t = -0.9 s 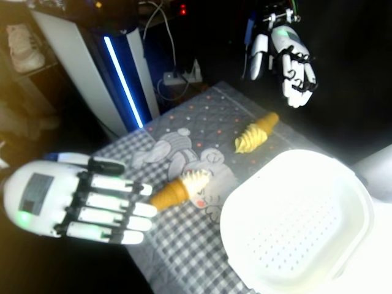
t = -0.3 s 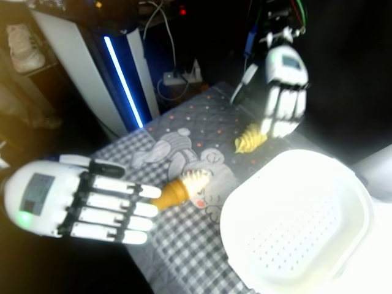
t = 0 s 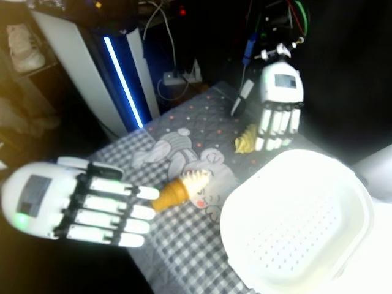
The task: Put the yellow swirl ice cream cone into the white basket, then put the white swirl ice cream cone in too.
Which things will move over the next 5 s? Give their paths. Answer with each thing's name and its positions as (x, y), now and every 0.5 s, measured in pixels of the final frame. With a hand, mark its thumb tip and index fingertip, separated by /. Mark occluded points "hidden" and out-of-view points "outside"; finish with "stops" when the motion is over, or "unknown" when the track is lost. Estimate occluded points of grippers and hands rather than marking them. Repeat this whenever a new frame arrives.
yellow swirl ice cream cone: (256, 133) (252, 129) (265, 111) (290, 165) (315, 220) (330, 226) (336, 229) stops
white swirl ice cream cone: (181, 189) (181, 189) (181, 189) (181, 189) (181, 189) (181, 189) (182, 190) (182, 192) (176, 194) (172, 197) (239, 205)
left robot hand: (122, 175)/(159, 194) (123, 174)/(160, 194) (126, 173)/(163, 192) (135, 168)/(174, 184) (145, 162)/(185, 176) (159, 165)/(195, 169) (169, 173)/(199, 177) (172, 185)/(200, 193) (165, 190)/(192, 198) (155, 187)/(181, 198) (229, 187)/(268, 199)
right robot hand: (233, 115)/(258, 149) (238, 125)/(257, 147) (246, 110)/(271, 133) (260, 138)/(302, 175) (274, 167)/(333, 216) (248, 125)/(297, 153) (243, 109)/(289, 127) (248, 109)/(292, 128) (249, 110)/(292, 128) (248, 110)/(290, 128) (251, 107)/(294, 120)

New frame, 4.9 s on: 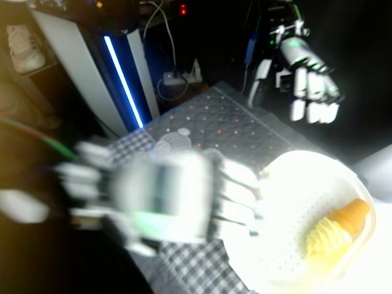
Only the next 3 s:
white swirl ice cream cone: (234, 197) (260, 238) (254, 240) (250, 241) stops
left robot hand: (224, 179)/(260, 191) (250, 219)/(299, 233) (205, 101)/(265, 92) (147, 45)/(170, 12) (95, 65)/(73, 23) (97, 68)/(113, 42) (113, 73)/(136, 60)
right robot hand: (252, 107)/(296, 121) (247, 107)/(286, 119) (273, 65)/(310, 90) (273, 29)/(327, 51) (248, 14)/(332, 18) (247, 17)/(305, 15) (250, 20)/(260, 10)

